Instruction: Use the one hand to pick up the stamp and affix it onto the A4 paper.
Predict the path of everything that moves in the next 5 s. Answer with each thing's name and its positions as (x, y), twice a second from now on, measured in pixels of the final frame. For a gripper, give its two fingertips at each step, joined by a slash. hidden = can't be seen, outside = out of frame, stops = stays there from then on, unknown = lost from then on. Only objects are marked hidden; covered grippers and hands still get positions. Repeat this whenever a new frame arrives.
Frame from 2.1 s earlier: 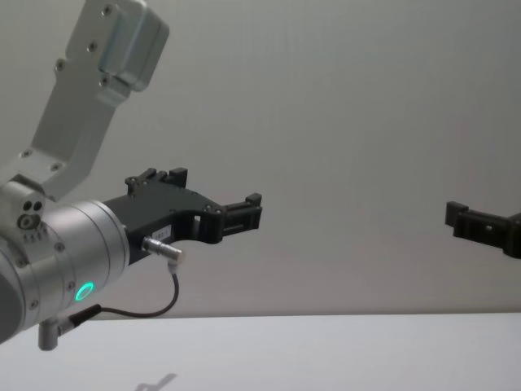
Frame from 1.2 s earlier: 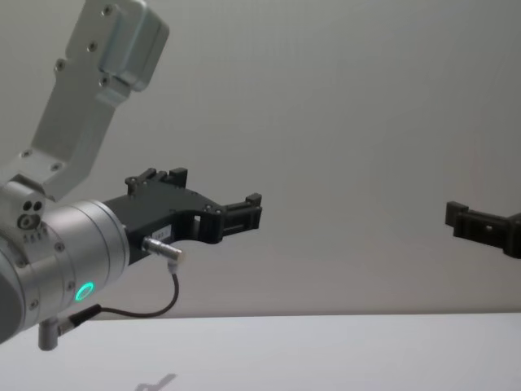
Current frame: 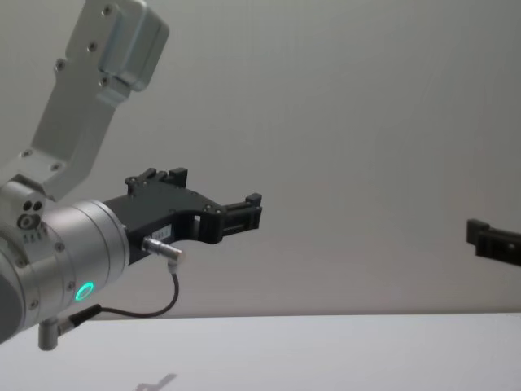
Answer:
right gripper: (472, 230)/(519, 204) outside outside outside outside outside outside outside outside outside (508, 384)/(519, 378)

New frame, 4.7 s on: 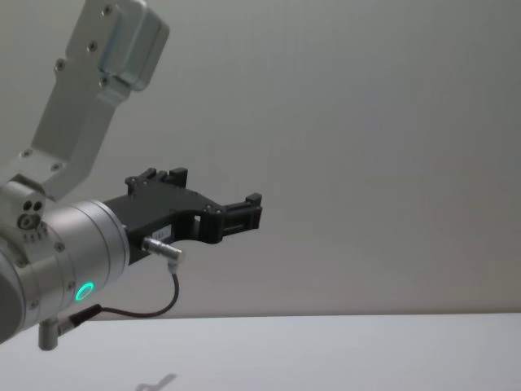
wooden stamp: hidden (519, 377) (498, 355) (460, 369) (437, 383) (427, 389) (424, 389) (429, 367) (459, 357) (497, 352) (513, 378)
right gripper: outside (508, 384)/(519, 378) (475, 357)/(501, 351) (438, 372)/(463, 366) (419, 388)/(443, 385) (412, 389)/(436, 389) (410, 389)/(434, 389) (409, 370)/(435, 365) (438, 360)/(463, 354) (473, 354)/(499, 348) (499, 385)/(517, 382)

